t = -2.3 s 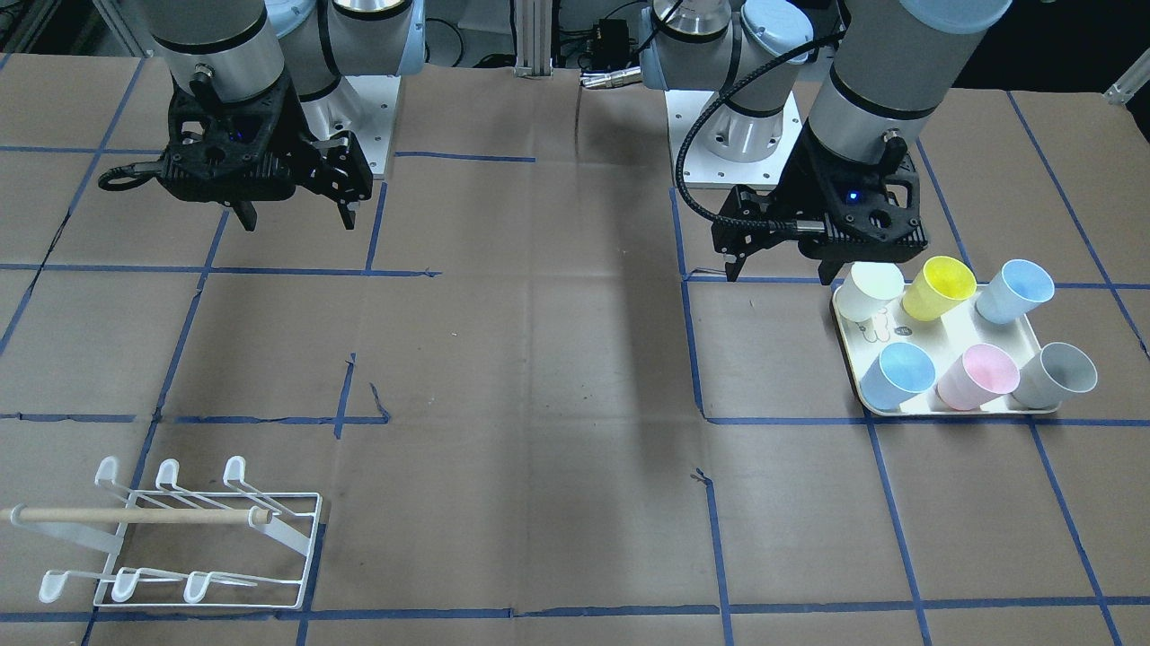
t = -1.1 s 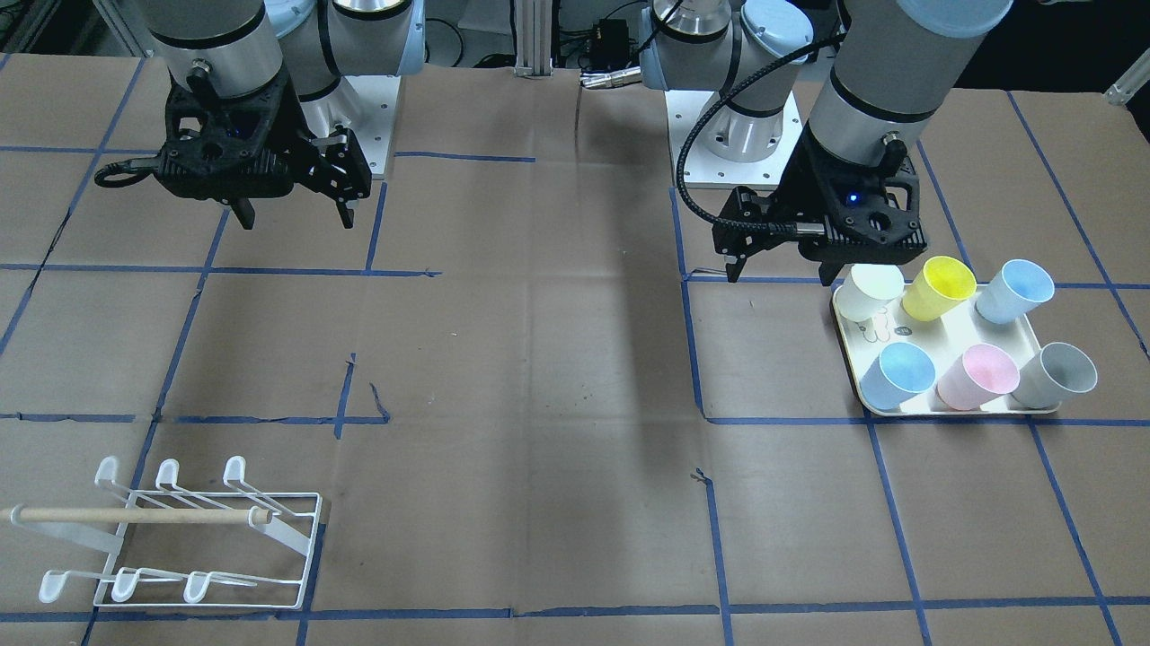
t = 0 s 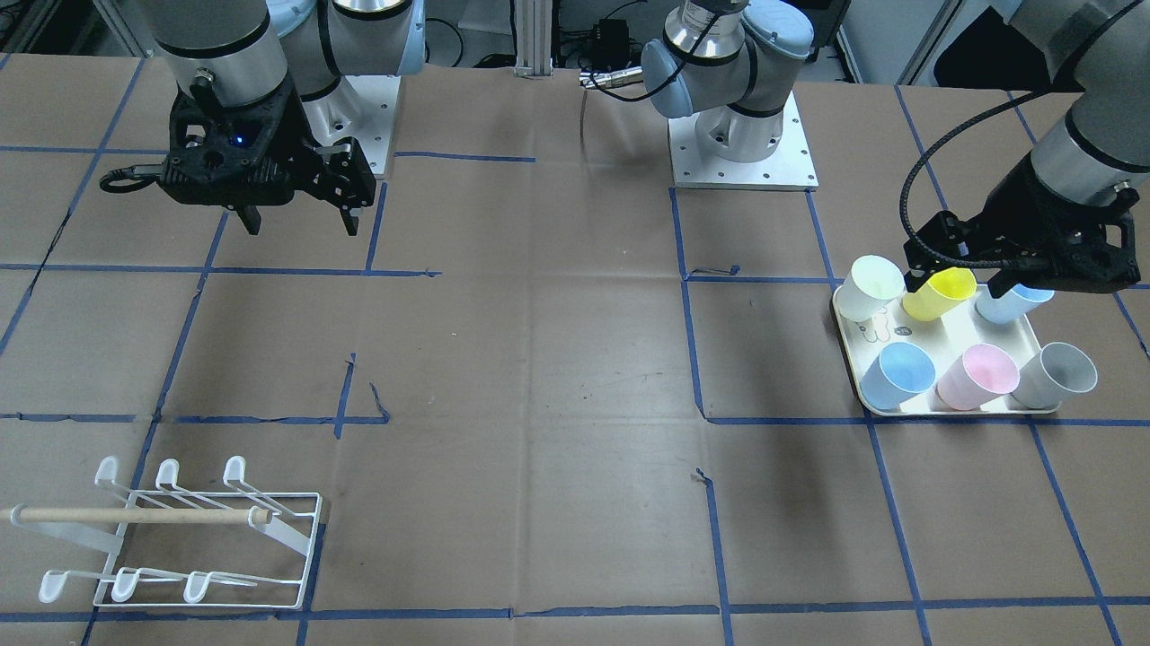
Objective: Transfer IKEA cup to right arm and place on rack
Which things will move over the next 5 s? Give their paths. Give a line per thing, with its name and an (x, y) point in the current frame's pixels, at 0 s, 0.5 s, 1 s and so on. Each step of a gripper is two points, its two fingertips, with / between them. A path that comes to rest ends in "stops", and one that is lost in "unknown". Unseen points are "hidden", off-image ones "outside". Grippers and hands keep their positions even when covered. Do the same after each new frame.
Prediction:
light blue cup: (897, 375) (897, 375) (897, 375) (897, 375) (897, 375) (897, 375) (921, 367) (959, 356) (954, 384) (924, 419) (834, 470)
robot's left gripper: (985, 292)/(908, 287) (979, 316)/(908, 312) (939, 353)/(873, 351) (914, 370)/(853, 368) (906, 369)/(849, 367) (876, 369)/(870, 369) (891, 361)/(890, 361) (948, 336)/(946, 336) (980, 323)/(978, 323) (910, 397)/(907, 396) (814, 439)/(812, 437)
robot's right gripper: (351, 230)/(263, 229) (351, 251)/(260, 251) (386, 263)/(303, 261) (425, 298)/(365, 296) (432, 312)/(413, 315) (456, 277)/(452, 290) (478, 263)/(472, 279) stops

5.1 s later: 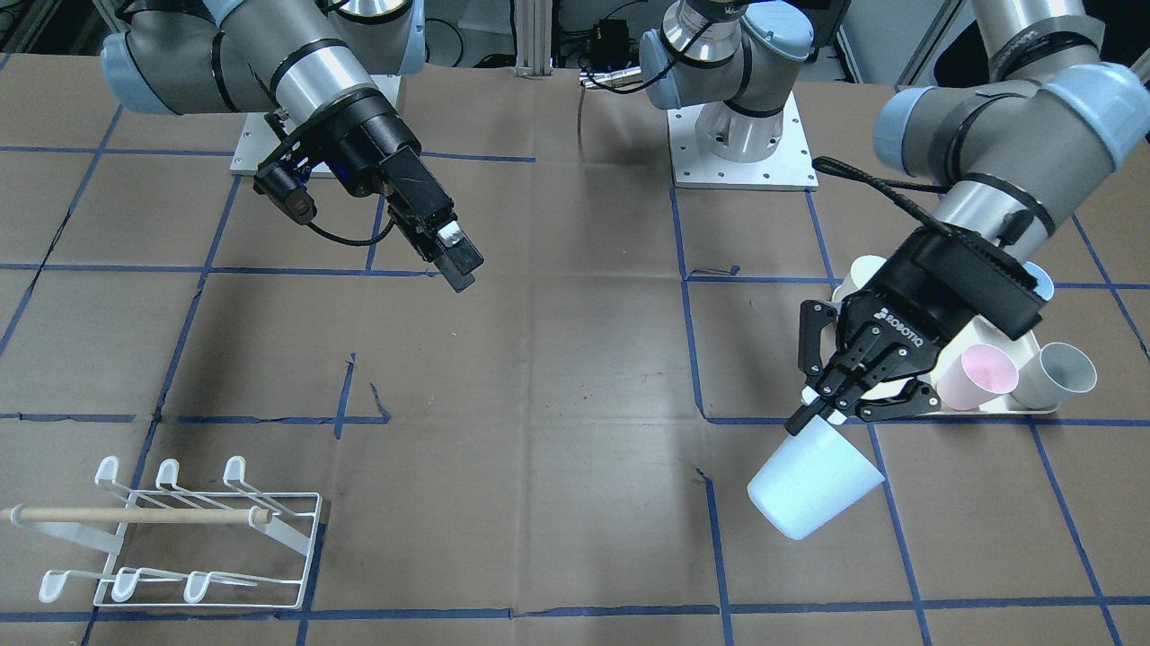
light blue cup: (814, 481) (697, 441) (580, 401) (559, 391) stops
robot's left gripper: (790, 436)/(788, 434) (675, 408)/(674, 406) (574, 363)/(573, 361) (554, 352)/(553, 350) (554, 352)/(553, 350) (554, 352)/(553, 349) (554, 352)/(553, 350) (554, 352)/(553, 350) (554, 352)/(553, 350) (554, 352)/(553, 349) (561, 365)/(550, 343)
robot's right gripper: (472, 271)/(466, 287) (446, 288)/(445, 302) (441, 297)/(440, 309) (441, 304)/(440, 313) (455, 323)/(451, 327) (488, 341)/(483, 341) (522, 372)/(515, 365) (542, 397)/(532, 385) (545, 402)/(535, 390) stops

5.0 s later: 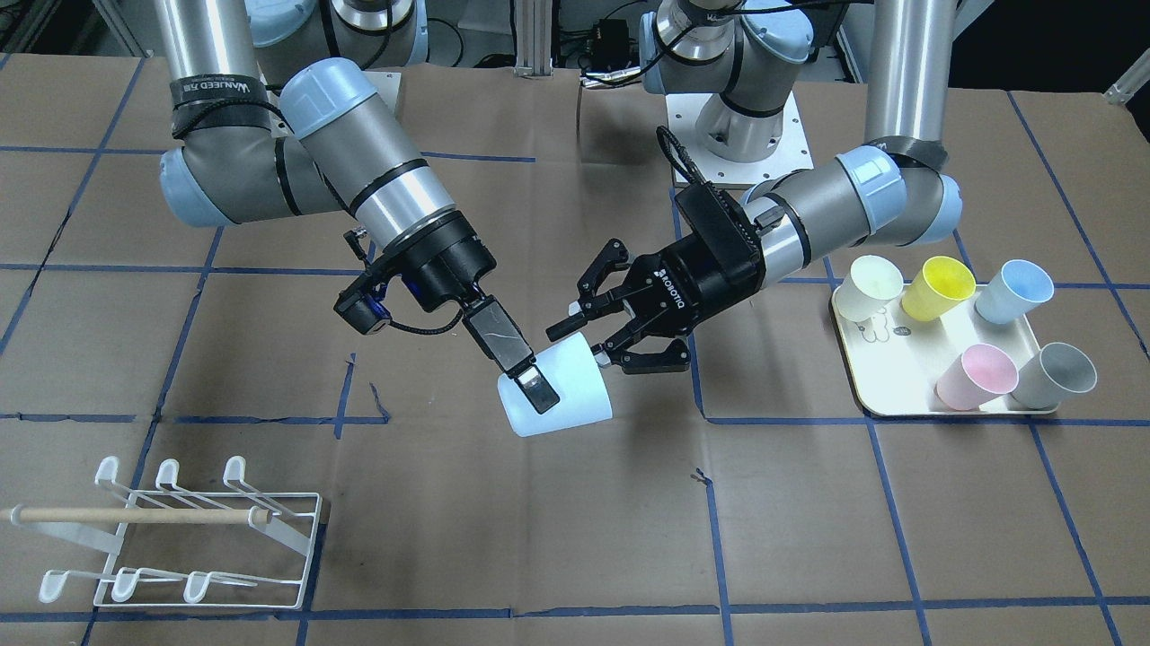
light blue cup: (555, 388) (526, 404) (497, 420) (364, 482) (219, 550) (109, 605) (142, 605) (175, 604) (199, 599) (215, 596) (214, 597)
robot's left gripper: (560, 363)/(550, 344) (598, 389)/(557, 316) (683, 395)/(631, 315) (762, 464)/(694, 389) (827, 525)/(742, 494) (811, 413)/(727, 406) (831, 259)/(746, 256) (847, 237)/(765, 235) (915, 219)/(843, 216) (942, 214)/(877, 211) (919, 242)/(858, 240)
robot's right gripper: (549, 404)/(541, 395) (548, 403)/(540, 395) (509, 429)/(497, 426) (317, 501)/(280, 506) (192, 550)/(120, 558) (128, 625)/(49, 630) (155, 640)/(79, 644) (199, 612)/(129, 617) (226, 594)/(133, 601) (223, 590)/(126, 599) (237, 544)/(120, 564)

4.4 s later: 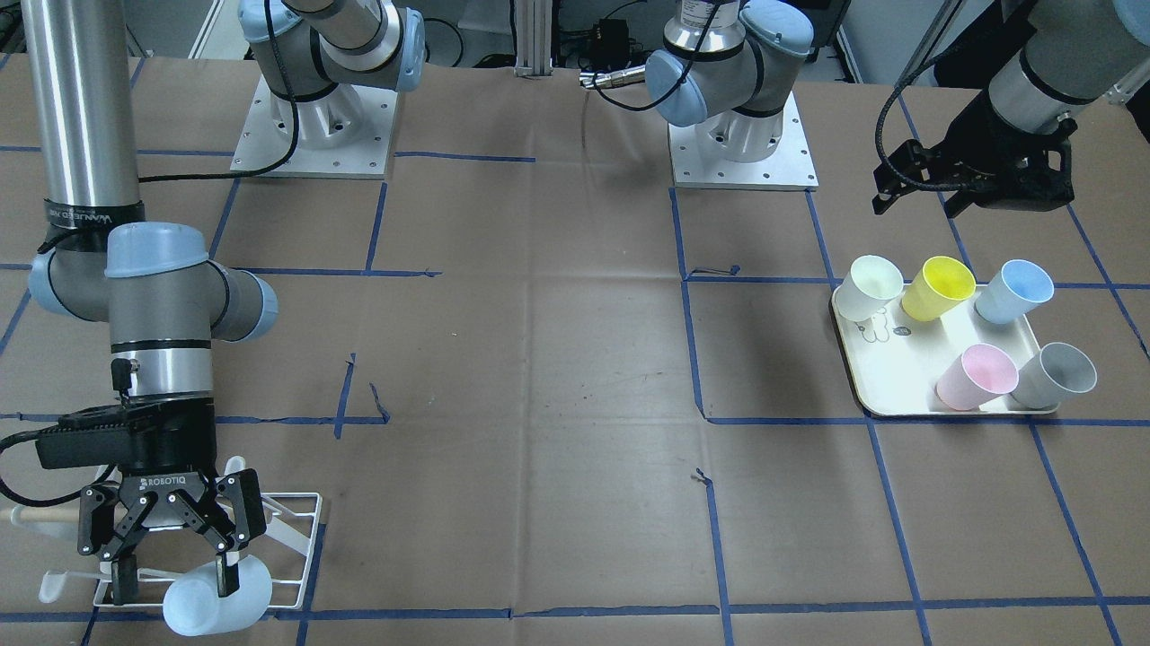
white cup: (870, 289) (870, 289) (870, 289) (870, 289) (876, 292) (882, 296) (888, 300) (937, 306) (986, 312) (936, 409) (867, 506)
robot's left gripper: (941, 213)/(875, 210) (925, 231)/(863, 229) (898, 256)/(839, 257) (883, 270)/(826, 271) (875, 280)/(825, 280) (868, 276)/(850, 276) (870, 284)/(868, 284) (922, 269)/(920, 269) (969, 279)/(967, 279) (951, 386)/(948, 385) (839, 458)/(836, 456)
robot's right gripper: (224, 593)/(129, 601) (228, 563)/(117, 580) (287, 491)/(158, 523) (435, 426)/(337, 472) (423, 401)/(377, 433) (348, 366)/(352, 388) (334, 371)/(348, 386) (322, 372)/(338, 387) stops

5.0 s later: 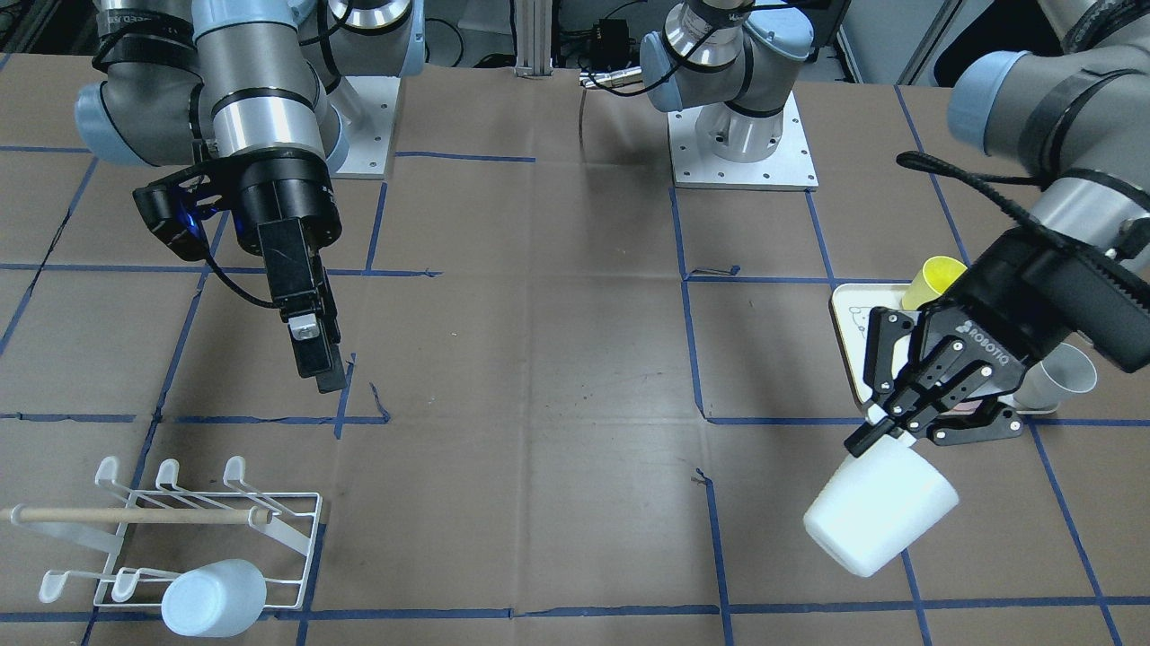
white cup: (879, 508) (741, 483) (648, 463) (600, 449) (553, 434) (528, 427) (528, 427) (528, 427) (528, 426) (528, 426) (516, 432)
robot's left gripper: (852, 455)/(849, 453) (720, 441)/(718, 439) (612, 415)/(610, 412) (543, 398)/(542, 396) (533, 394)/(531, 392) (532, 393)/(531, 391) (532, 392)/(531, 390) (532, 392)/(531, 390) (532, 392)/(531, 389) (541, 410)/(526, 379) (578, 428)/(536, 349)
robot's right gripper: (317, 375)/(334, 389) (317, 373)/(335, 388) (329, 387)/(344, 395) (390, 409)/(396, 409) (462, 418)/(466, 412) (478, 429)/(480, 421) (497, 449)/(495, 438) (508, 451)/(504, 441) stops

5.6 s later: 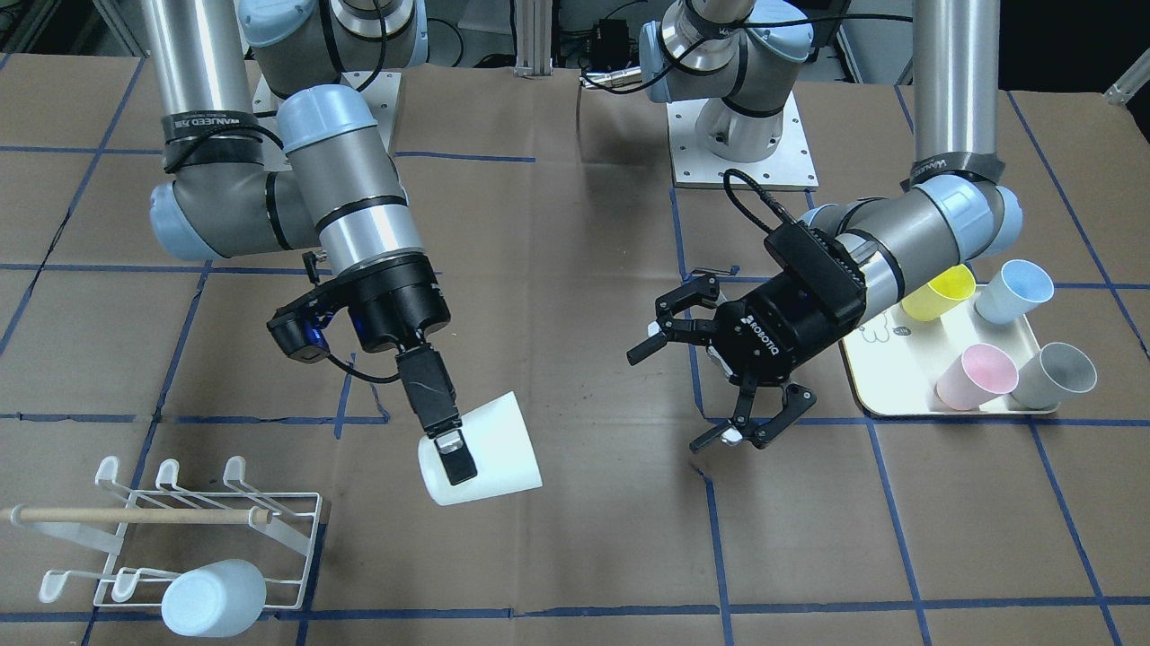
white cup: (480, 450) (304, 490) (128, 529) (15, 551) (13, 571) (11, 591) (22, 595) (46, 591) (76, 592) stops
robot's left gripper: (685, 447)/(628, 365) (768, 530)/(689, 454) (869, 553)/(778, 519) (840, 409)/(759, 403) (842, 316)/(759, 313) (848, 295)/(762, 292) (836, 285)/(751, 281) (831, 283)/(744, 279) stops
robot's right gripper: (464, 476)/(463, 469) (327, 522)/(306, 522) (143, 549)/(79, 554) (21, 564)/outside outside (4, 621)/outside (37, 608)/outside (52, 598)/outside (59, 588)/outside (89, 555)/outside (141, 457)/(33, 471)

